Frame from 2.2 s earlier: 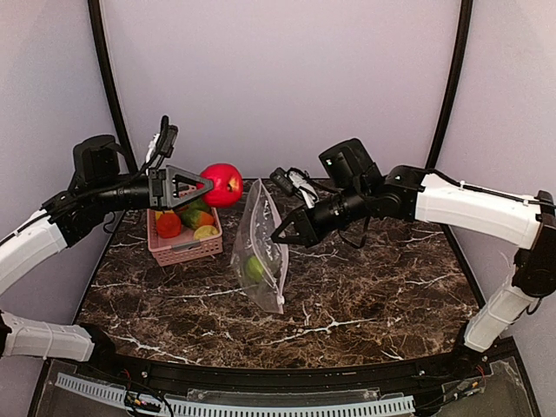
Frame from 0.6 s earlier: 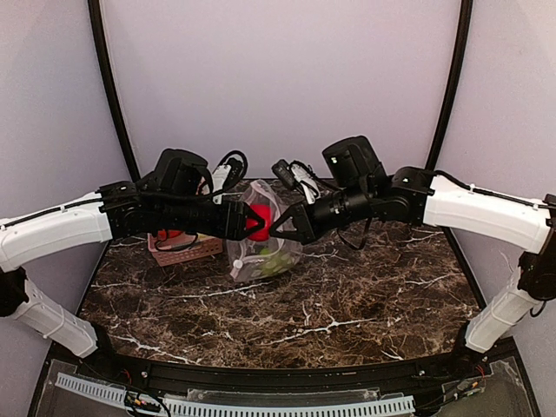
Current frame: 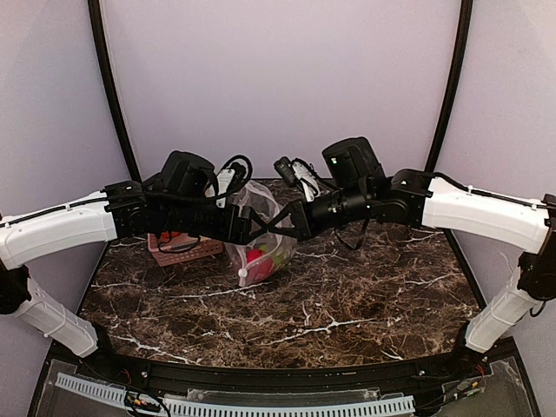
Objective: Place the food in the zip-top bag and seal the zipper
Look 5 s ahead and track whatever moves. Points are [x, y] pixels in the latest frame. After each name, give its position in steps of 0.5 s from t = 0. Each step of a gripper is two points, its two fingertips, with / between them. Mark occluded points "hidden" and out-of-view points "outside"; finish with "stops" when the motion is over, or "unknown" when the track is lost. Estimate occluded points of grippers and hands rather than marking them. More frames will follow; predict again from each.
clear zip-top bag: [260, 235] [265, 237] [270, 238] stops
orange toy pumpkin: [169, 225] [169, 225] [169, 225] [169, 225] [169, 225] [169, 225] [171, 225] [173, 226] [174, 226] [166, 209] [184, 194]
left gripper: [268, 228]/[262, 222] [267, 227]/[261, 221] [237, 208]/[231, 204] [199, 211]/[197, 205] [178, 215]/[178, 207] [175, 218]/[179, 209] [176, 222]/[181, 213] [176, 226]/[184, 217] [176, 226]/[184, 217] [172, 207]/[176, 200] [192, 189]/[190, 184]
right gripper: [267, 228]/[268, 227] [269, 227]/[270, 225] [278, 226]/[279, 224] [281, 224]/[282, 222] [282, 225]/[283, 224] [281, 227]/[282, 225] stops

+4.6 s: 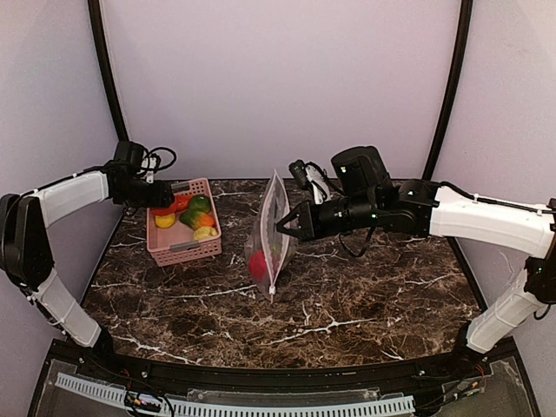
red apple: [260, 265] [261, 266] [261, 265] [261, 265] [261, 265] [261, 265] [261, 266] [263, 265] [266, 267] [264, 275] [265, 279]
light green fruit: [273, 256] [274, 257] [274, 257] [274, 257] [275, 257] [276, 257] [277, 257] [281, 257] [282, 258] [286, 265] [287, 270]
orange toy pumpkin: [163, 202] [192, 190] [241, 207] [258, 203] [264, 206] [263, 213] [262, 220] [263, 225] [258, 232] [250, 236] [252, 234]
left gripper: [170, 200]/[173, 194] [200, 185]/[196, 181] [244, 201]/[242, 196] [262, 199]/[259, 194] [270, 202]/[266, 198] [271, 210]/[267, 206] [272, 218]/[268, 214] [273, 224]/[269, 219] [271, 228]/[268, 220] [265, 228]/[264, 220] [266, 222]/[262, 218]
right gripper: [276, 228]/[277, 226] [278, 229]/[279, 228] [275, 228]/[276, 226] [274, 226]/[275, 224] [273, 226]/[274, 224] [273, 228]/[274, 226] [273, 229]/[274, 227] [270, 228]/[271, 226] stops

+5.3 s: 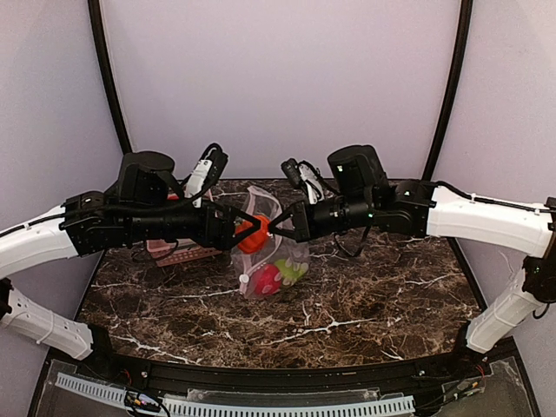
clear zip-top bag: [268, 248] [268, 248] [270, 249] [274, 248] [276, 247] [278, 244] [278, 236] [278, 228] [278, 226] [281, 233] [286, 242]
red apple: [266, 279] [267, 279] [269, 278] [271, 278] [273, 278] [273, 277] [270, 272] [267, 266] [266, 266] [270, 272] [275, 280]
orange toy pumpkin: [253, 234] [254, 234] [263, 242] [277, 249] [287, 248] [294, 246] [295, 244] [296, 242] [296, 243] [293, 245] [288, 244]
left gripper: [261, 224]/[256, 220] [246, 229]/[243, 227] [258, 238]/[256, 237] [263, 241]/[261, 239] [260, 238]/[258, 236] [259, 238]/[258, 235] [256, 222]/[255, 220] [253, 206]/[252, 204] [249, 203]/[248, 202] [247, 204]/[245, 201] [235, 195]/[231, 191]
right gripper: [268, 228]/[268, 227] [268, 228]/[268, 227] [268, 229]/[269, 227] [268, 230]/[269, 228] [269, 231]/[270, 229] [272, 231]/[273, 229] [284, 226]/[285, 224] [297, 220]/[298, 219] [305, 222]/[306, 220] [307, 226]/[308, 225] [305, 227]/[306, 225]

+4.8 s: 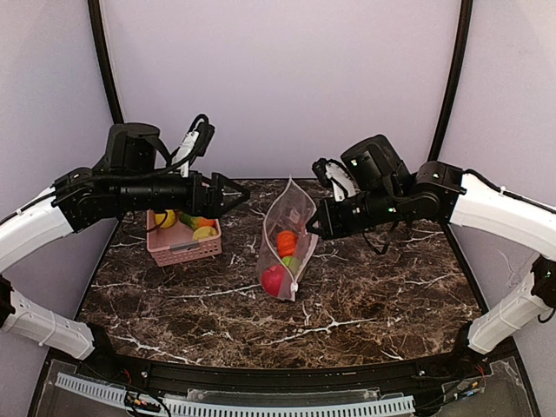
pale yellow round food: [205, 236] [205, 236] [205, 236] [204, 236] [202, 235] [197, 231] [191, 223] [192, 198] [235, 187] [274, 198] [275, 212]
left gripper: [250, 195]/[246, 191] [217, 209]/[214, 203] [206, 234]/[209, 225] [204, 238]/[211, 229] [201, 239]/[210, 230] [200, 232]/[206, 224] [199, 219]/[201, 213] [200, 191]/[197, 187] [240, 179]/[236, 176] [277, 191]/[272, 187] [283, 208]/[278, 203]
right gripper: [306, 228]/[307, 226] [304, 226]/[305, 225] [303, 226]/[303, 224] [301, 226]/[302, 225] [299, 226]/[300, 224] [299, 226]/[300, 225] [298, 227]/[299, 225] [294, 228]/[295, 226] stops

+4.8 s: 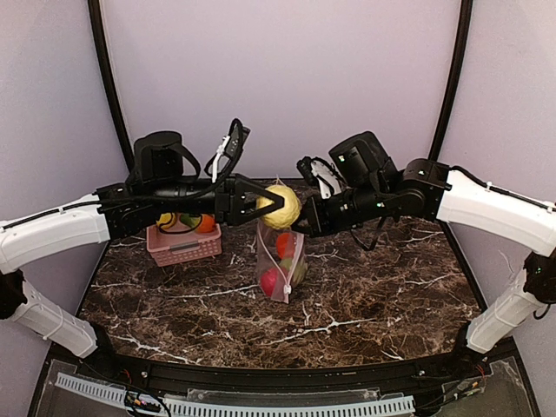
pale yellow round food: [278, 207] [270, 219] [287, 252] [296, 245] stops
left gripper: [284, 202]/[280, 197] [281, 216]/[277, 211] [279, 220]/[274, 214] [281, 220]/[276, 214] [276, 199]/[270, 194] [230, 189]/[227, 184] [185, 198]/[185, 191] [169, 203]/[172, 195] [164, 207]/[169, 200] [162, 209]/[167, 204] [162, 209]/[166, 204]

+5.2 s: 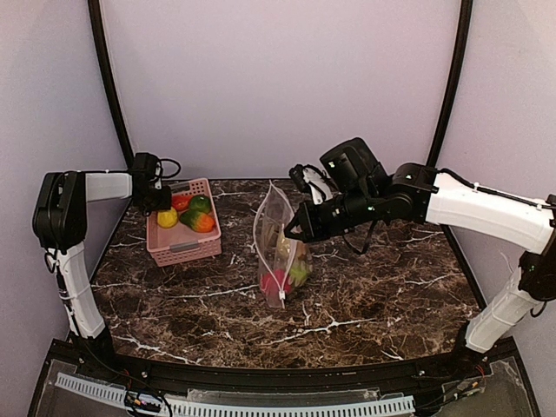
yellow pear: [167, 215] [156, 179] [201, 197] [246, 213] [262, 221] [259, 229] [264, 242] [284, 263] stops
left gripper: [162, 208]/[167, 204] [156, 169]/[156, 165] [198, 182]/[195, 179] [241, 194]/[238, 191] [259, 205]/[255, 202] [259, 215]/[256, 212] [271, 229]/[268, 225] [275, 232]/[267, 225] [277, 229]/[256, 208] [229, 187]/[220, 182] [198, 202]/[193, 195]

